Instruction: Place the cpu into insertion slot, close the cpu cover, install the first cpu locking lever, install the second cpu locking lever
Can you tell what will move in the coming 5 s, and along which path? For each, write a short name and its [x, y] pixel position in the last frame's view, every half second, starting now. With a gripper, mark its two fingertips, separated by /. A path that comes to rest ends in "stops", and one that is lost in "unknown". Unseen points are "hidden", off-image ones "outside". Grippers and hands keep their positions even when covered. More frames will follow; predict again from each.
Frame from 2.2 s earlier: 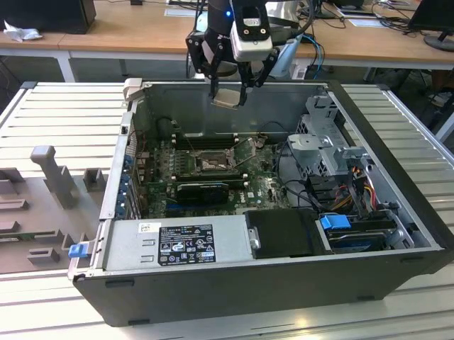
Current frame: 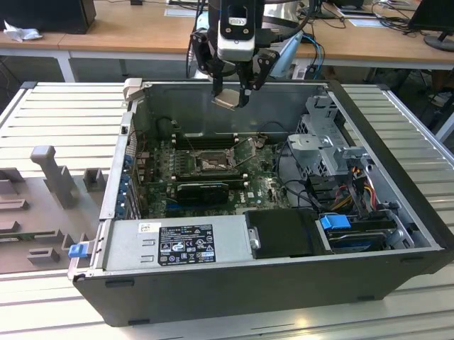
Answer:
gripper: [242, 114]/[219, 105] [242, 116]/[221, 105] [242, 117]/[222, 105] [242, 118]/[223, 105] [242, 118]/[224, 106] [241, 119]/[224, 106] [241, 120]/[225, 106] [241, 121]/[226, 107] stops

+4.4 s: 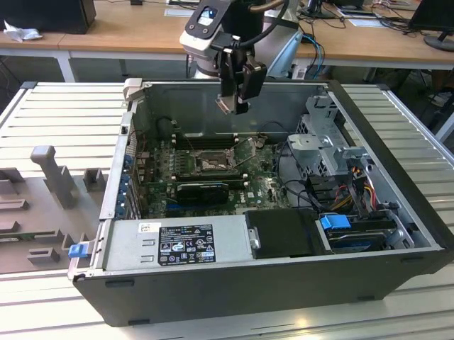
silver square CPU: [233, 103] [233, 104] [234, 105] [234, 106] [234, 108] [234, 111] [234, 114] [234, 116] [234, 117] [233, 119] [233, 122]
gripper: [240, 122]/[228, 107] [240, 123]/[229, 108] [239, 124]/[230, 108] [238, 125]/[232, 109] [238, 127]/[231, 111] [237, 130]/[231, 114] [237, 132]/[232, 116] [236, 135]/[232, 118] [236, 136]/[232, 120] [236, 138]/[232, 122] [235, 142]/[231, 126]

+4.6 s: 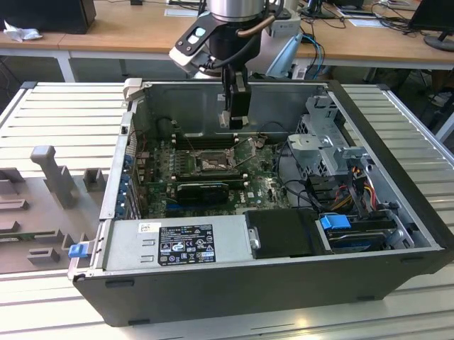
silver square CPU: [233, 119] [233, 123] [232, 126] [232, 130] [231, 134] [231, 136] [231, 138] [230, 140] [230, 142] stops
gripper: [236, 138]/[232, 122] [235, 142]/[231, 126] [235, 145]/[231, 129] [234, 148]/[231, 132] [234, 151]/[231, 134] [234, 155]/[230, 139] [233, 158]/[230, 142] [233, 160]/[230, 144] [232, 161]/[229, 145] stops

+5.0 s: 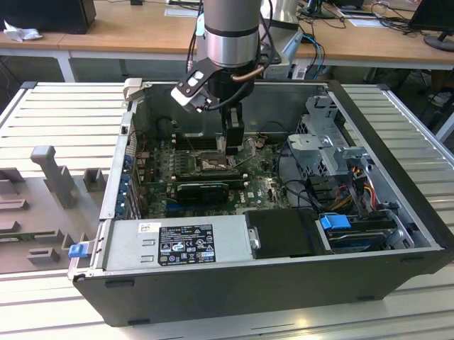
silver square CPU: [230, 144] [229, 146] [229, 147] [227, 150] [226, 152] [221, 153] [218, 153] [216, 153] [216, 154] stops
gripper: [232, 164]/[229, 147] [232, 165]/[229, 149] [231, 167]/[228, 150] [230, 169]/[227, 153] [227, 171]/[224, 155] [222, 171]/[219, 155] [218, 172]/[215, 156] [217, 171]/[214, 156] [217, 172]/[214, 157] stops

